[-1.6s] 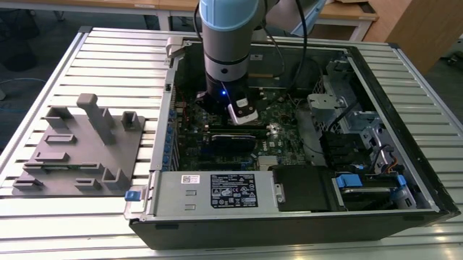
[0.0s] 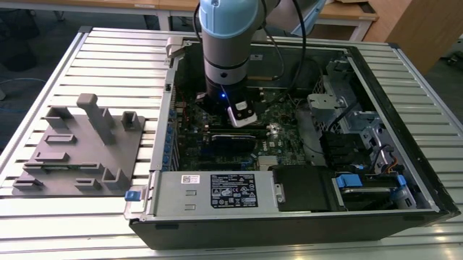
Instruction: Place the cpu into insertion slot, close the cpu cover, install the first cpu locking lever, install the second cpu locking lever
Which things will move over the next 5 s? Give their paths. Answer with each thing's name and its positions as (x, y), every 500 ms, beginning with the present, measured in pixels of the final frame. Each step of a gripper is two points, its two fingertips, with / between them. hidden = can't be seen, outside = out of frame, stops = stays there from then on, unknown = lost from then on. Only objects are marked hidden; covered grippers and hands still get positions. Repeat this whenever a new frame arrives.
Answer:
gripper: (225, 127)/(225, 127) (225, 127)/(225, 127) (224, 127)/(224, 127) (224, 126)/(224, 126) (224, 123)/(224, 123) (225, 120)/(225, 120) (225, 120)/(225, 120) (225, 120)/(225, 120) (230, 119)/(230, 119) (237, 119)/(237, 119) (240, 117)/(240, 117)

